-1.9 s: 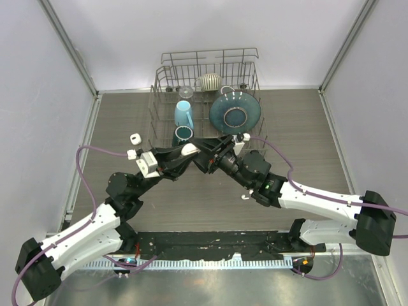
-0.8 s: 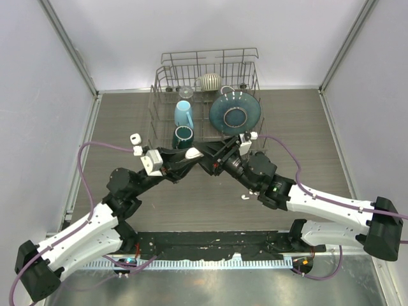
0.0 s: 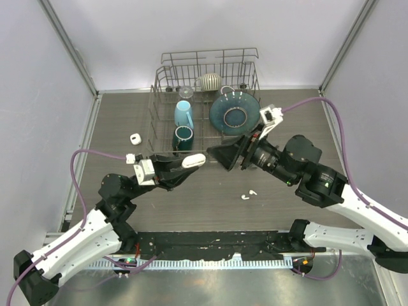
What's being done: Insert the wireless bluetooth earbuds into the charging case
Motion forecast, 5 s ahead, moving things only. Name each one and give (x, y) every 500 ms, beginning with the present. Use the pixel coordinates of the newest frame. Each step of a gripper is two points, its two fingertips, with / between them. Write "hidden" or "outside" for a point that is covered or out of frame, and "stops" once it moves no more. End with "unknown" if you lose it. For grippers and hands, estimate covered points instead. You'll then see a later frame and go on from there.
white earbud charging case: (194, 161) (195, 163) (195, 165) (195, 166) (192, 167) (194, 168) (196, 169) (198, 177) (199, 177) (200, 174) (199, 172)
robot's left gripper: (195, 159)/(197, 166) (197, 162)/(199, 169) (197, 163)/(199, 170) (197, 165)/(199, 173) (194, 165)/(196, 173) (197, 169)/(198, 177) (198, 170)/(200, 178) (200, 176)/(201, 185) (201, 177)/(201, 185) (202, 174)/(202, 183) (201, 172)/(201, 180)
robot's right gripper: (208, 149)/(222, 141) (205, 164)/(216, 151) (203, 165)/(215, 151) (201, 165)/(212, 152) (199, 168)/(210, 154) (198, 165)/(209, 151) (201, 162)/(209, 154) (228, 157)/(232, 148) (211, 176)/(212, 171) (211, 180)/(212, 174) (206, 178)/(208, 171)

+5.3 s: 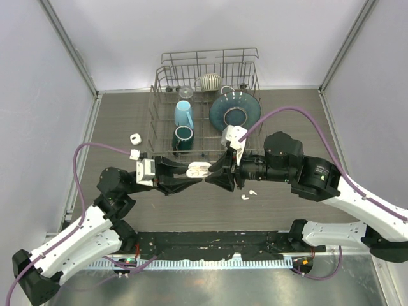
robot's right gripper: (206, 177)/(209, 168) (211, 174)/(214, 164) (221, 179)/(223, 169) (213, 184)/(213, 176) (209, 181)/(209, 174) (205, 178)/(206, 172) (204, 177)/(205, 171) (203, 179)/(205, 169) (205, 174)/(205, 173) (207, 173)/(207, 173) (208, 171)/(208, 171)

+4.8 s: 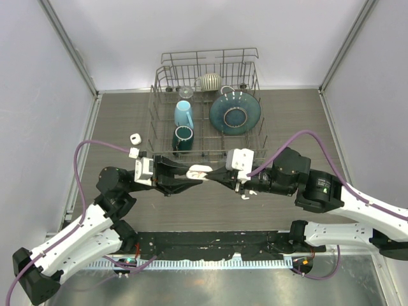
robot's right gripper: (207, 172)/(207, 172) (208, 169)/(208, 169) (206, 170)/(206, 170) (210, 169)/(210, 169) (208, 170)/(208, 170) (204, 171)/(204, 171) (207, 173)/(207, 173) (205, 178)/(205, 178) (206, 174)/(206, 173) (206, 173)/(207, 171) (214, 183)/(216, 163)

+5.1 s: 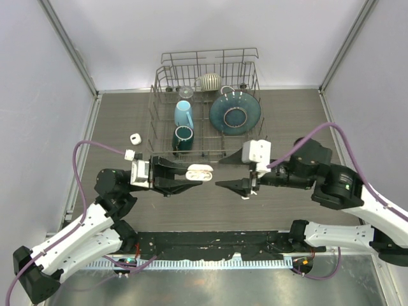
robot's left gripper: (201, 172)/(201, 181) (201, 175)/(201, 184) (201, 171)/(201, 180) (202, 169)/(203, 177) (199, 163)/(201, 170) (197, 165)/(199, 172) (198, 169)/(199, 177) (200, 174)/(201, 182) stops
robot's right gripper: (216, 181)/(218, 161) (217, 147)/(221, 139) (200, 161)/(203, 154) (197, 163)/(199, 157) (190, 166)/(193, 162) (199, 174)/(207, 163) (199, 180)/(207, 167) (211, 178)/(218, 163) (203, 184)/(210, 168) (206, 179)/(214, 164) (207, 177)/(215, 162)

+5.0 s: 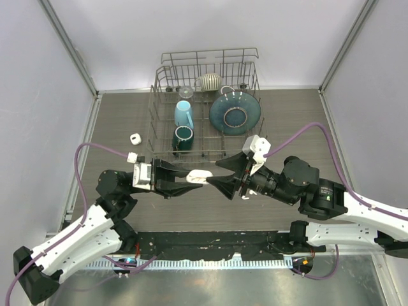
white earbud charging case: (200, 177) (201, 178) (197, 183) (190, 189) (197, 185) (198, 180) (199, 174) (198, 173) (199, 170) (200, 168) (201, 166)
robot's left gripper: (202, 175)/(202, 184) (204, 179)/(203, 188) (201, 182)/(200, 191) (194, 186)/(193, 196) (200, 183)/(199, 193) (201, 176)/(200, 186) (201, 172)/(201, 182) (201, 172)/(201, 182) (202, 170)/(202, 180) (204, 169)/(203, 178) (204, 168)/(204, 177)
robot's right gripper: (207, 177)/(216, 162) (208, 174)/(217, 159) (210, 178)/(217, 160) (233, 184)/(235, 164) (212, 198)/(211, 185) (211, 200)/(210, 191) (197, 198)/(197, 192) (200, 180)/(201, 173) (197, 178)/(198, 171) (197, 176)/(199, 167) (195, 172)/(197, 164)

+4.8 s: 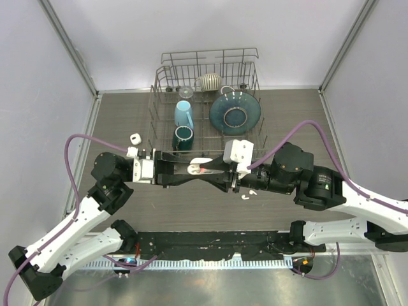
robot's left gripper: (204, 168)/(204, 177) (204, 168)/(203, 178) (204, 169)/(203, 179) (203, 167)/(203, 176) (203, 167)/(203, 176) (202, 166)/(202, 175) (198, 166)/(199, 176) (199, 169)/(200, 178) (200, 164)/(200, 173) (197, 154)/(199, 163) (196, 156)/(197, 165)
robot's right gripper: (196, 173)/(198, 164) (194, 169)/(195, 165) (191, 167)/(191, 167) (195, 165)/(195, 165) (194, 165)/(194, 165) (194, 175)/(196, 162) (213, 172)/(218, 155) (204, 146)/(214, 134) (195, 159)/(202, 145) (192, 160)/(200, 147) (202, 163)/(210, 150)

